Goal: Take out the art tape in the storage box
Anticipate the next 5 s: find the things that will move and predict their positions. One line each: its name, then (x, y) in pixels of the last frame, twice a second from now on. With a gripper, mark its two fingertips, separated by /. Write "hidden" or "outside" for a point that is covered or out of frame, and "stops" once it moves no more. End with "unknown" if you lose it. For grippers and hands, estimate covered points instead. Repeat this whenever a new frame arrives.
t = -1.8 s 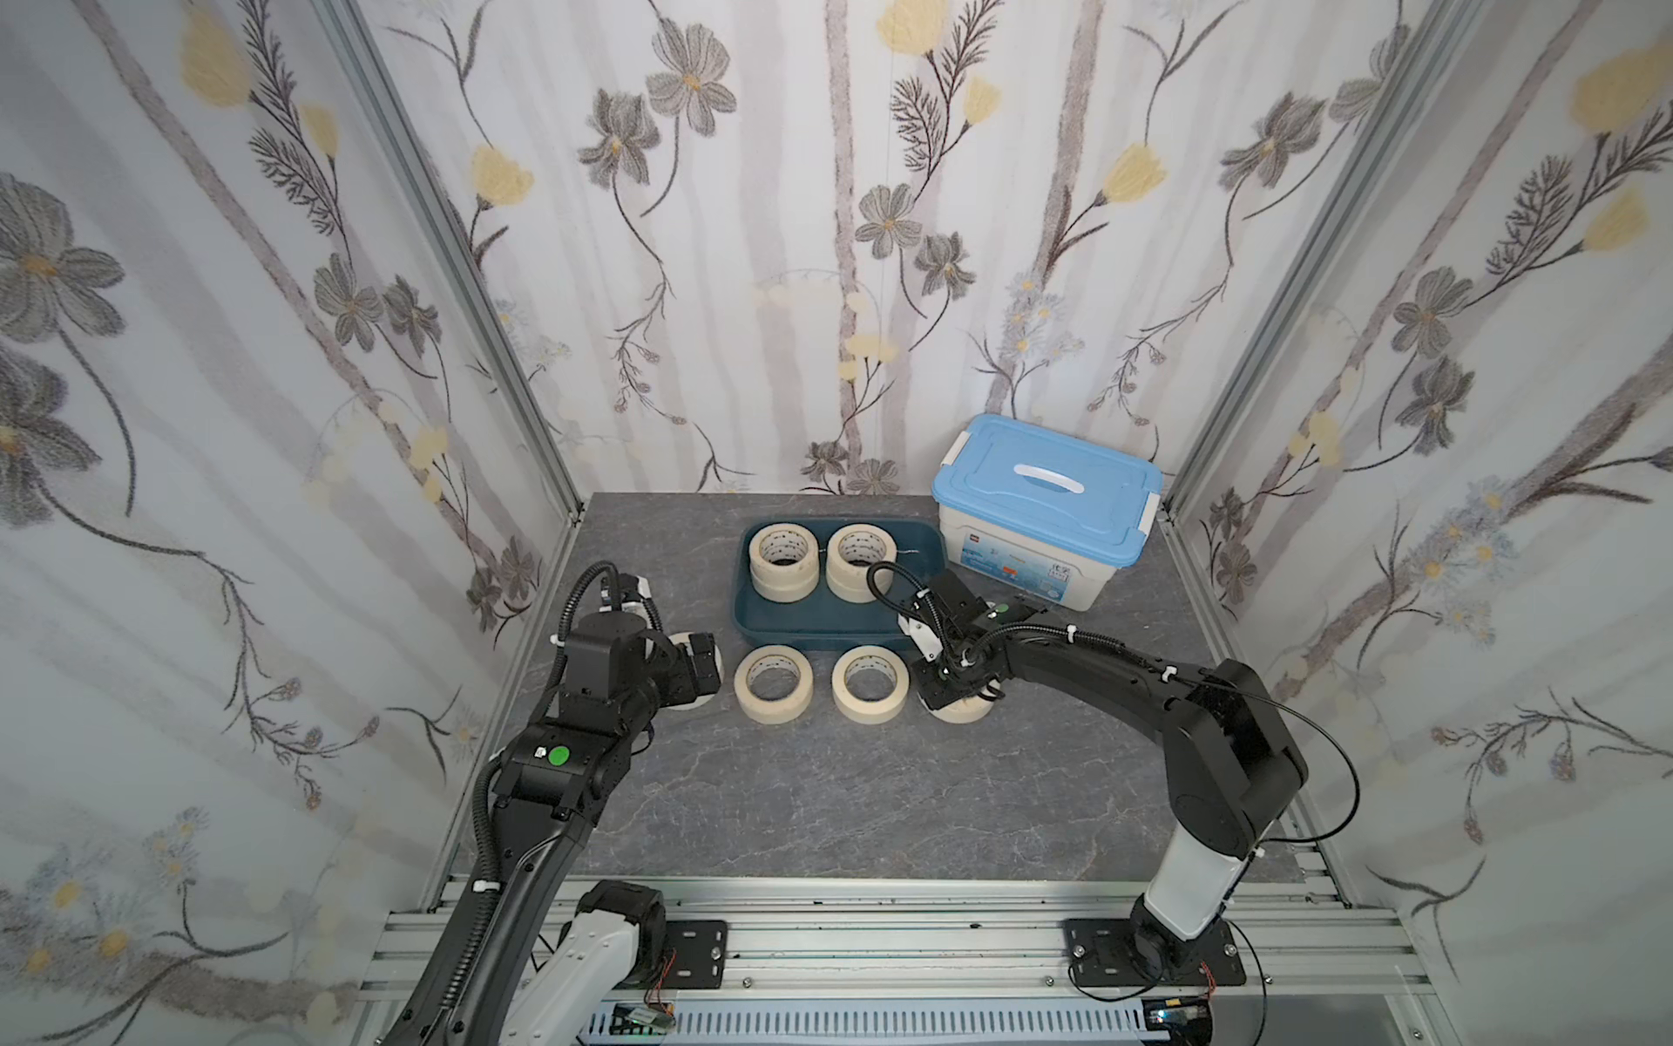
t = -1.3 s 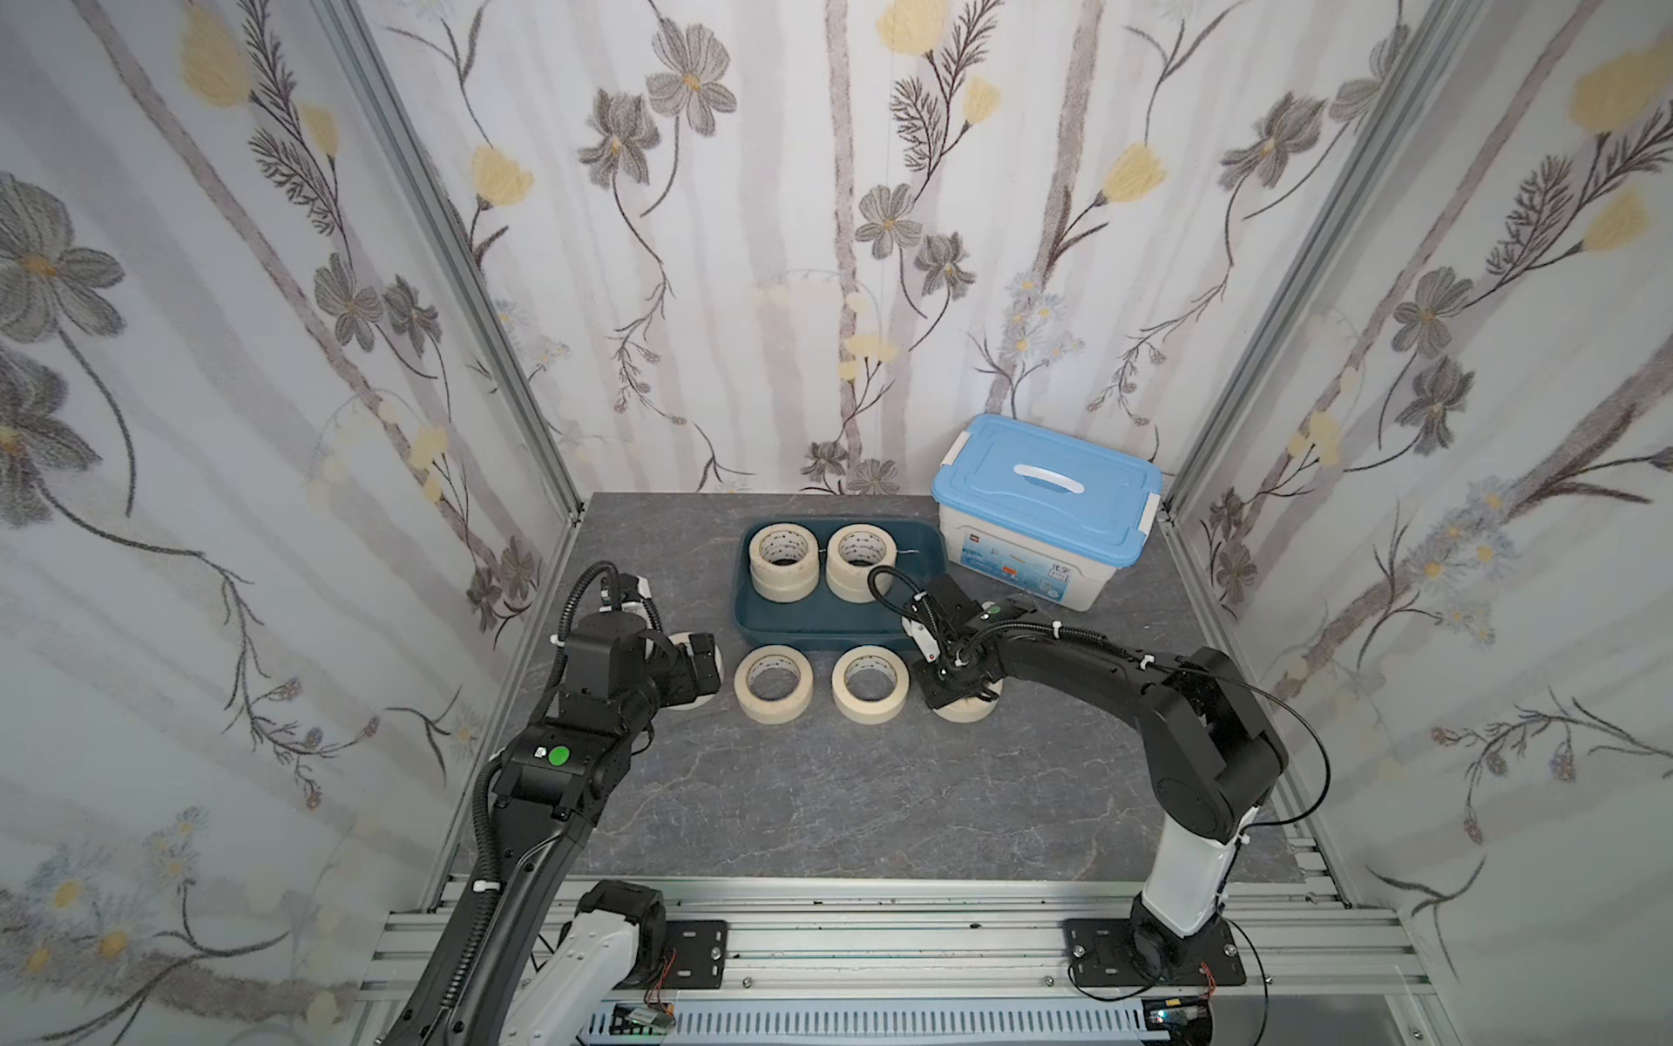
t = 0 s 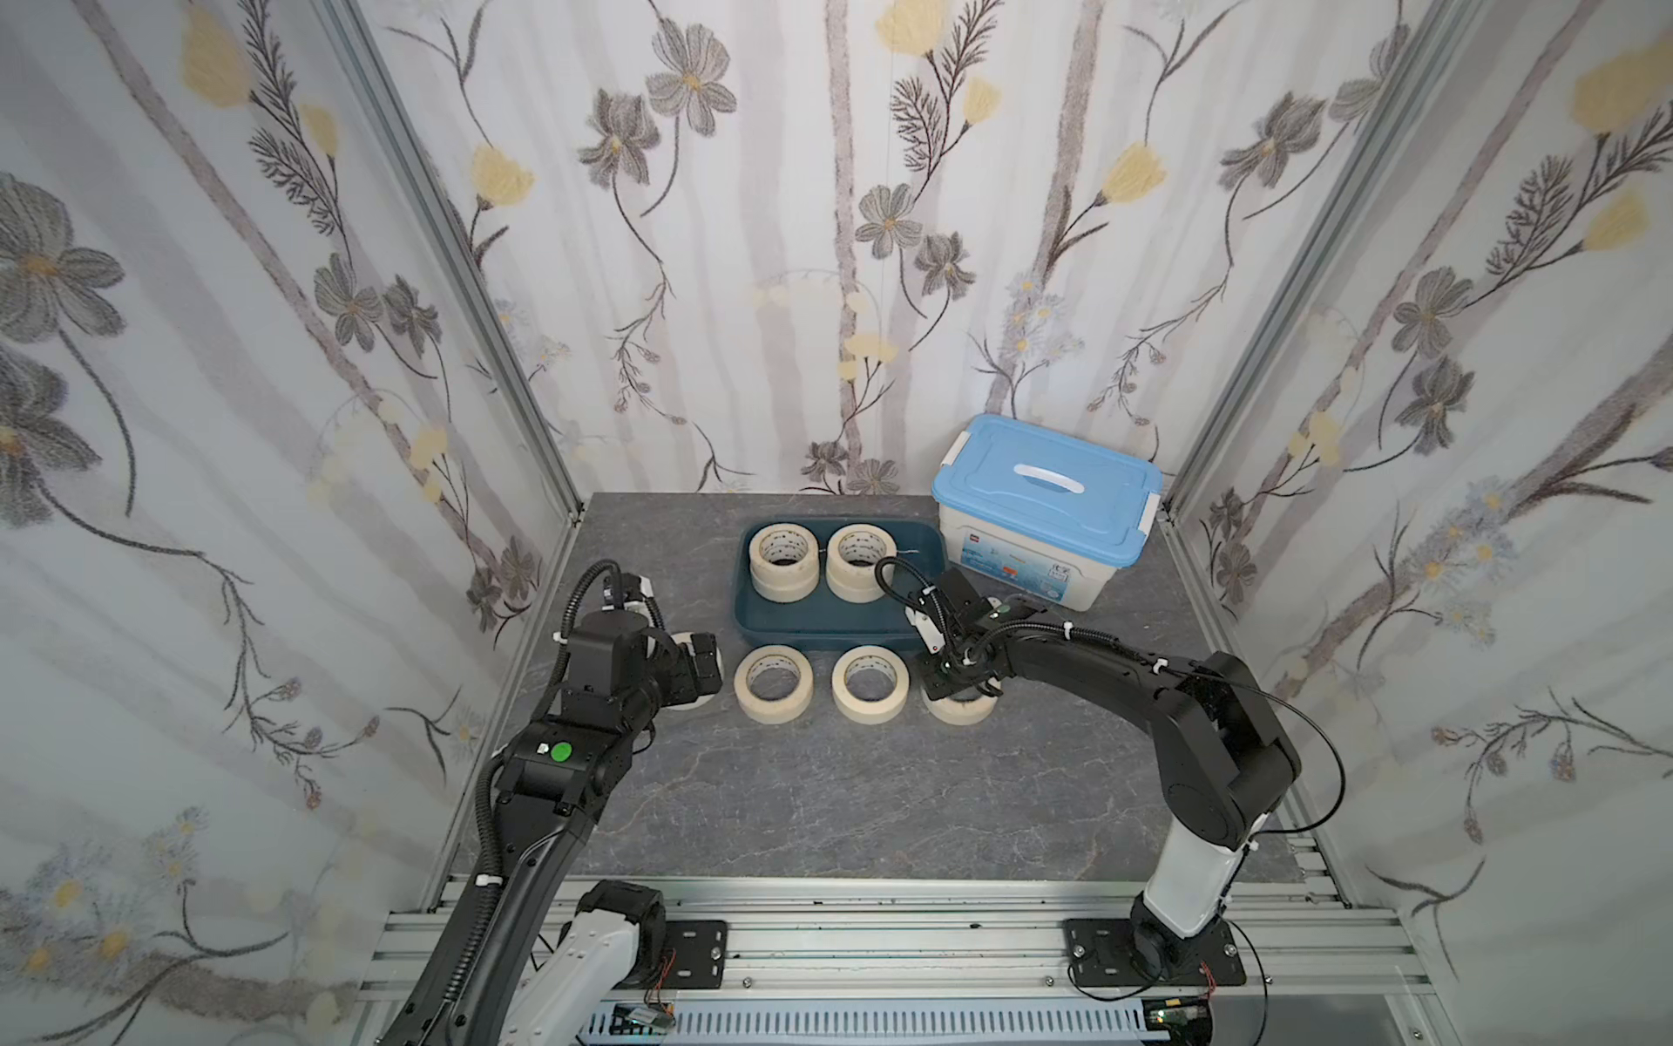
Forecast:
cream masking tape roll: (784, 554) (784, 554) (784, 554) (784, 554) (784, 554) (784, 554) (785, 554) (788, 552) (786, 552) (769, 583) (739, 649)
robot's left gripper: (640, 651)/(712, 640) (645, 652)/(717, 641) (666, 626)/(734, 612) (693, 588)/(753, 572) (727, 554)/(777, 541) (740, 549)/(782, 541) (750, 561)/(778, 556) (762, 560)/(773, 558) (761, 552)/(767, 551) (739, 579)/(747, 577) (701, 657)/(710, 654)
robot's right gripper: (923, 683)/(942, 674) (927, 662)/(951, 652) (946, 654)/(979, 641) (975, 662)/(1021, 647) (987, 679)/(1047, 660) (995, 687)/(1057, 668) stops

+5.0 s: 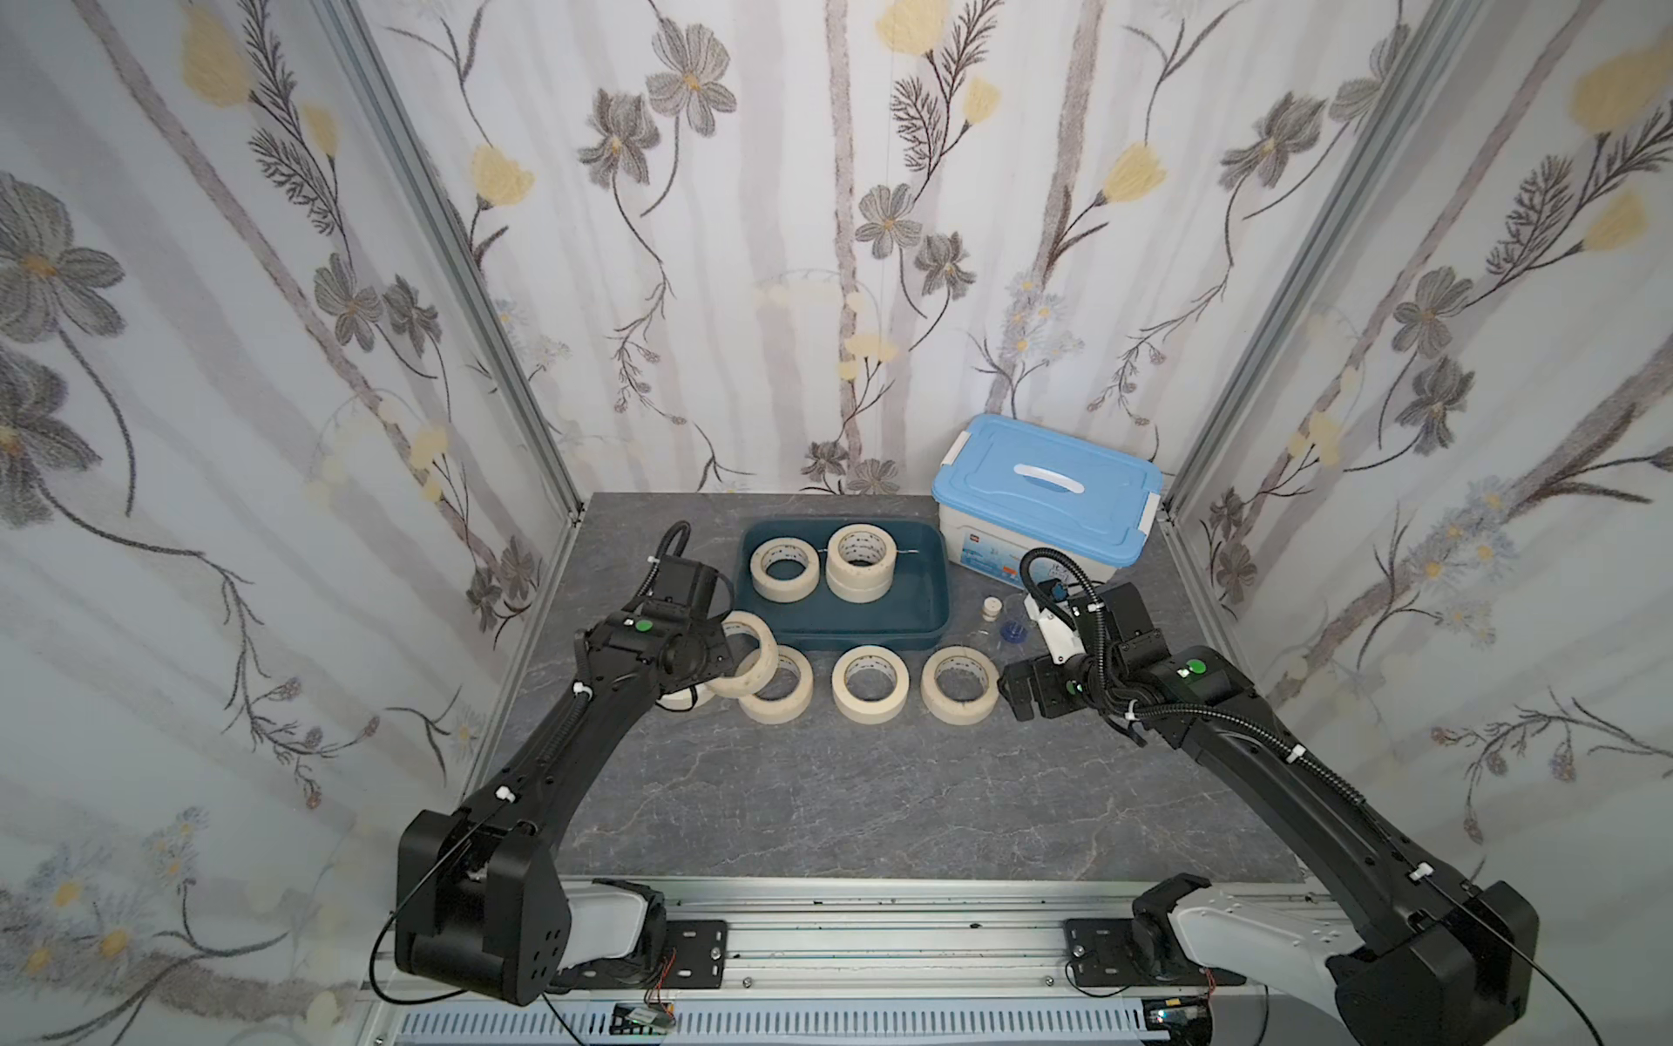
cream masking tape roll: (737, 654) (709, 714) (685, 745) stops
robot's left gripper: (698, 663)/(707, 660) (670, 729)/(678, 724) (649, 773)/(657, 767) (641, 772)/(649, 765) (633, 775)/(661, 753) (622, 703)/(684, 663) (671, 621)/(731, 591) (750, 568)/(803, 553) (785, 558)/(825, 554) (792, 570)/(827, 570) (798, 577)/(821, 578)

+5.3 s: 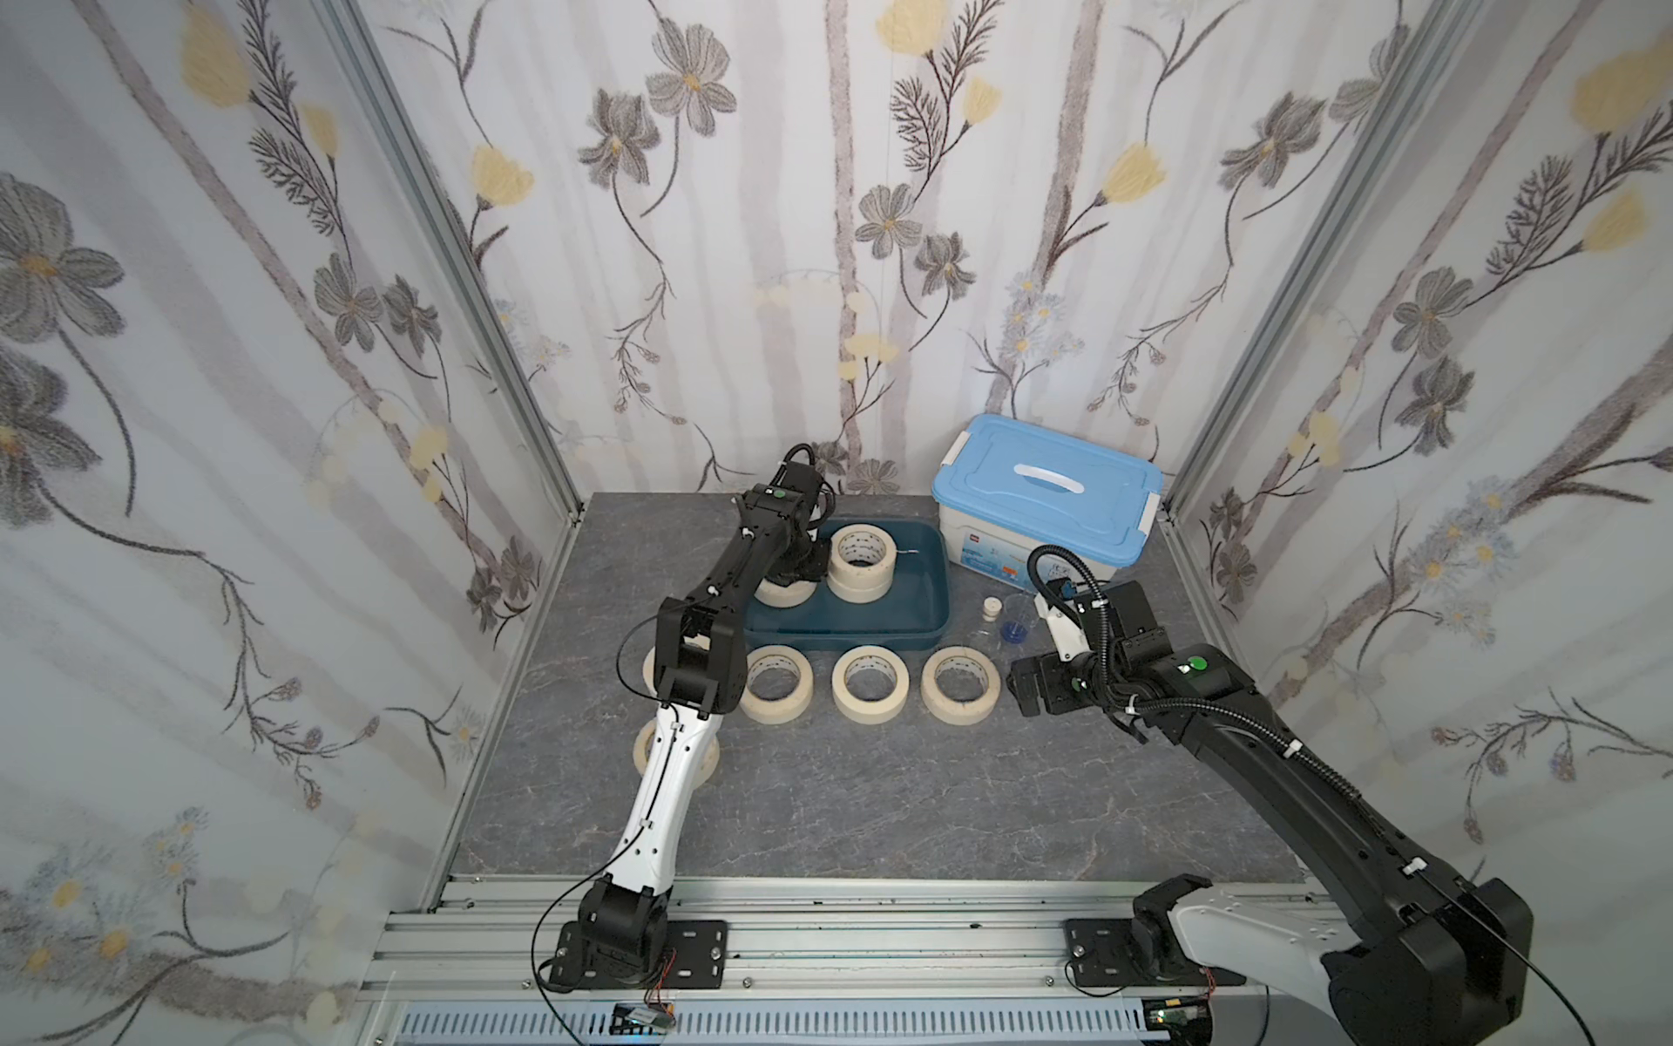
cream masking tape roll: (784, 575) (782, 572) (784, 564) (775, 586) (759, 649) (736, 693) (748, 725) (761, 753) stops
robot's left gripper: (806, 576)/(820, 577) (808, 567)/(819, 567) (813, 554)/(824, 555) (804, 580)/(817, 580) (791, 639)/(804, 639) (770, 684)/(784, 683) (772, 733)/(786, 732) (792, 748)/(806, 747) (795, 753)/(808, 752) (794, 754)/(807, 754) (788, 742)/(816, 740)

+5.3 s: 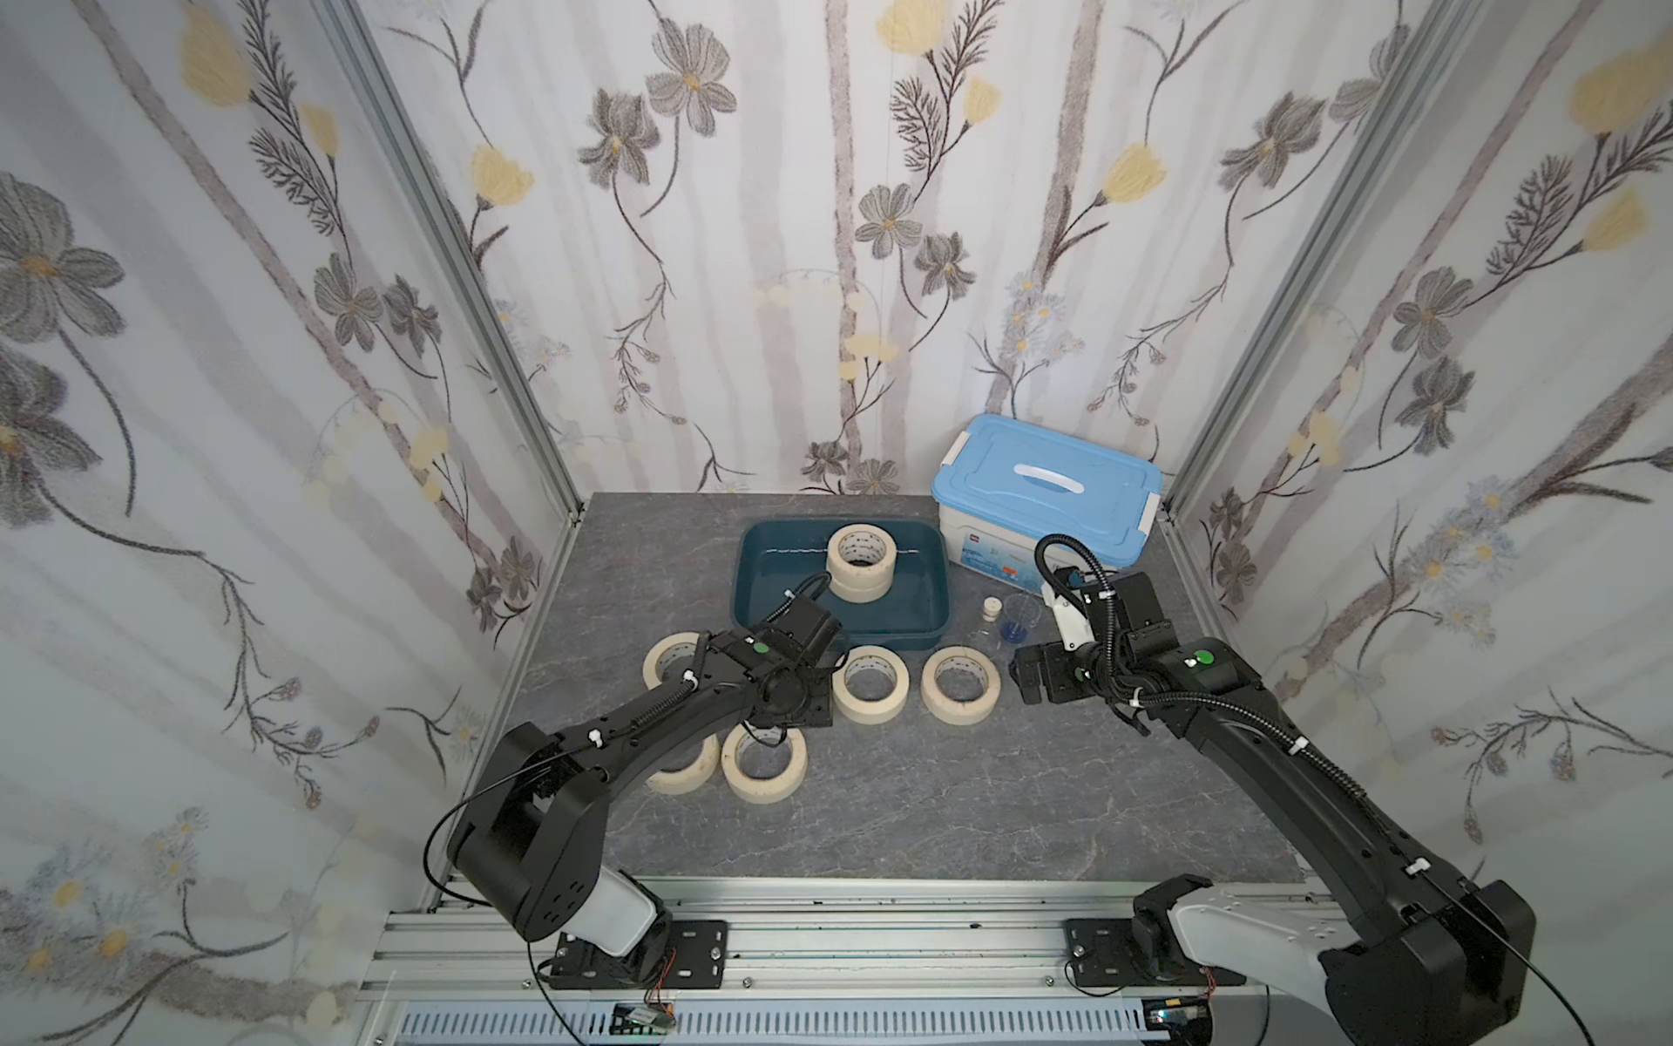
cream masking tape roll: (860, 554) (860, 554) (860, 554) (860, 554) (860, 554) (858, 556) (862, 553) (867, 550) (865, 592) (853, 647) (868, 711)
robot's left gripper: (788, 712)/(825, 711) (788, 654)/(840, 654) (793, 587)/(854, 584) (801, 548)/(854, 541) (813, 550)/(851, 543) (827, 555)/(841, 553) (832, 548)/(841, 546) (835, 547)/(844, 546) (828, 583)/(838, 582) (815, 642)/(826, 642) (832, 700)/(842, 701)

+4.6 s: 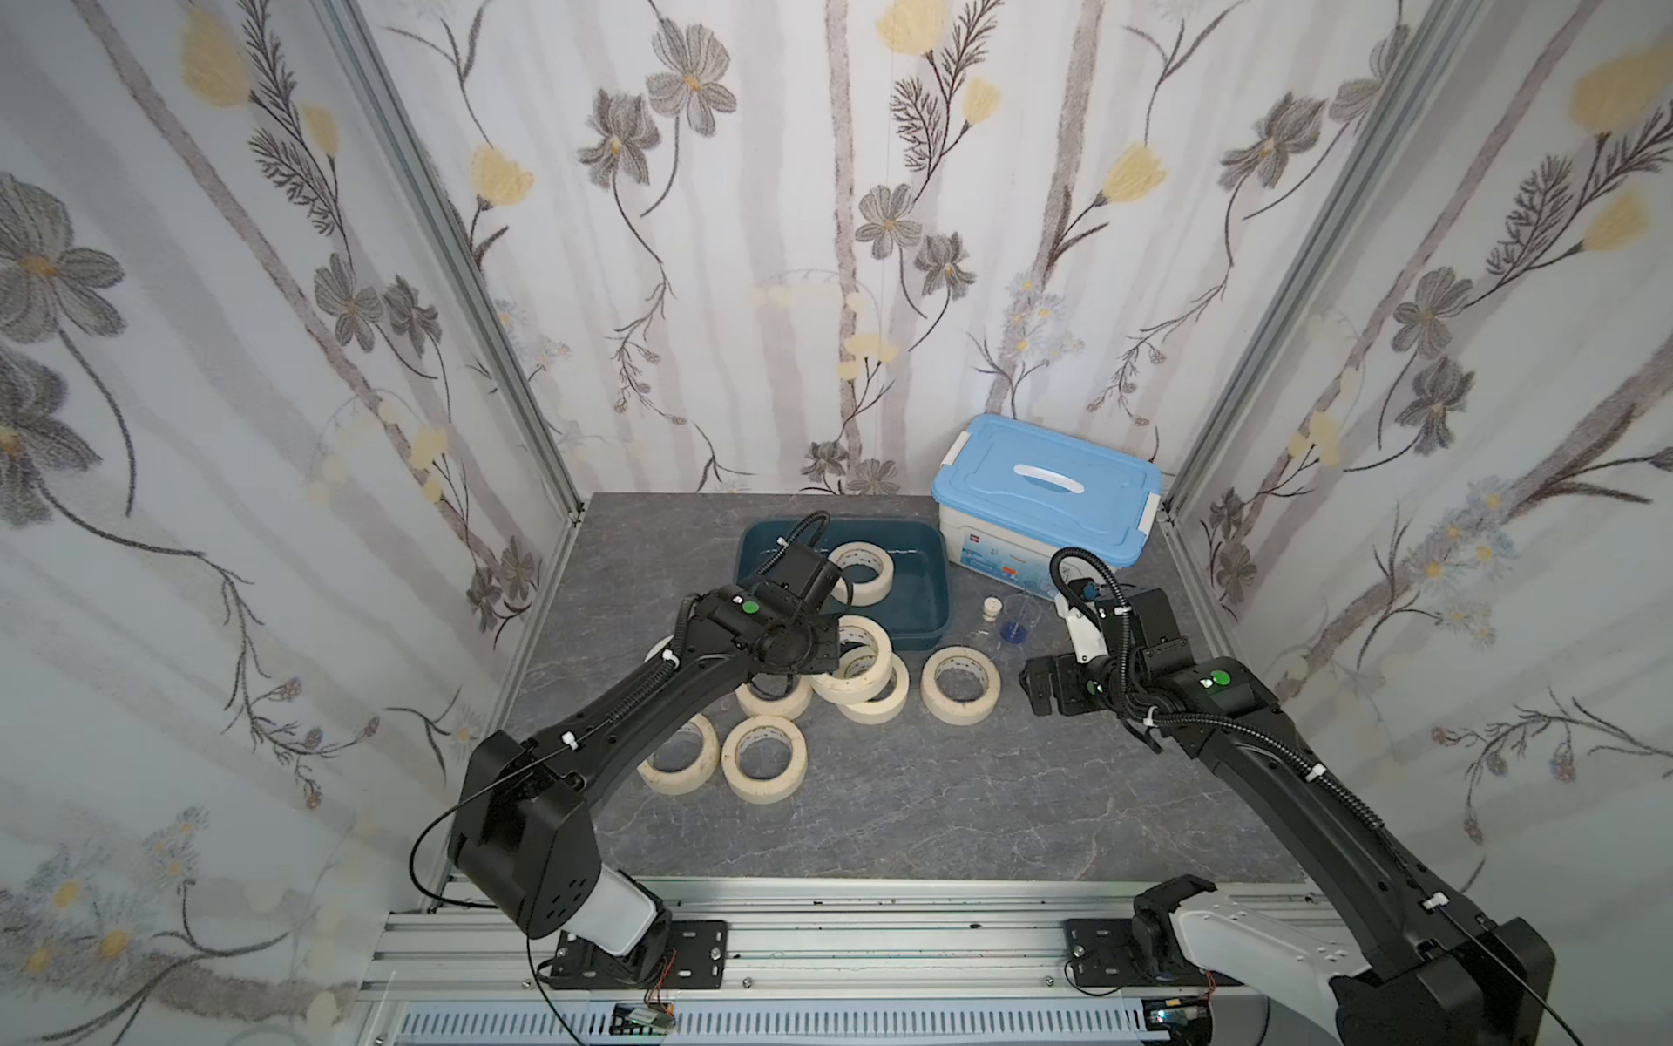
cream masking tape roll: (850, 659) (873, 724) (875, 747) stops
robot's left gripper: (813, 653)/(823, 652) (839, 711)/(849, 711) (848, 743)/(859, 744) (838, 753)/(849, 754) (834, 747)/(851, 749) (822, 728)/(856, 731) (793, 694)/(844, 695) (772, 675)/(843, 676) (766, 666)/(839, 669) stops
robot's right gripper: (1022, 679)/(1087, 668) (1019, 675)/(1084, 663) (1015, 671)/(1079, 660) (1013, 671)/(1078, 660) (1012, 672)/(1077, 661) (997, 660)/(1059, 650) (948, 621)/(1007, 610) (895, 586)/(949, 576) (874, 572)/(919, 567) (870, 558)/(907, 556) (875, 568)/(903, 566)

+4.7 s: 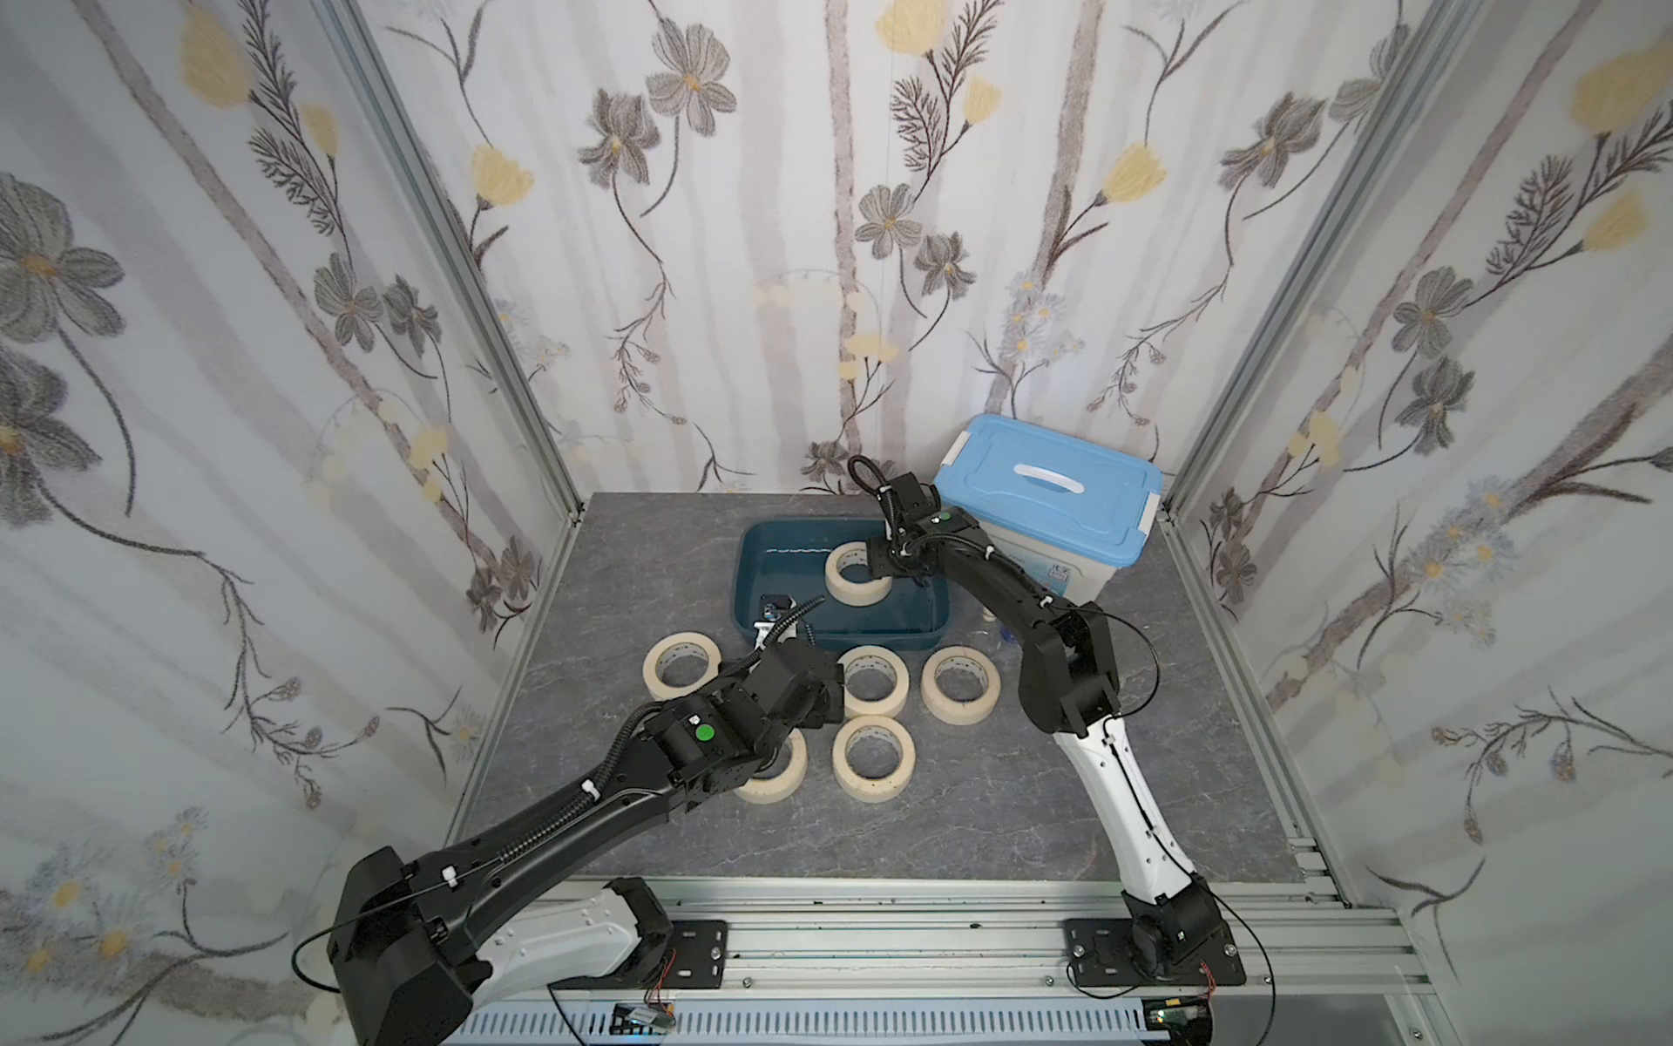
cream masking tape roll: (857, 573) (857, 575) (859, 569) (862, 561) (887, 580) (929, 630) (970, 695) (979, 731) (980, 760) stops
robot's left gripper: (760, 667)/(832, 670) (756, 668)/(829, 671) (746, 671)/(819, 673) (728, 669)/(802, 667) (714, 666)/(789, 662) (710, 660)/(785, 655) (700, 648)/(774, 638) (695, 641)/(769, 630) (692, 641)/(767, 629) (691, 640)/(766, 629) (685, 630)/(760, 615)
robot's right gripper: (873, 562)/(908, 560) (876, 569)/(898, 568) (880, 567)/(893, 566) (884, 546)/(896, 544) (903, 559)/(916, 557) (953, 617)/(967, 613) (996, 677)/(1010, 674) (1009, 734)/(1023, 732) (1005, 759)/(1019, 757) (1001, 752)/(1015, 751) (995, 748)/(1020, 745)

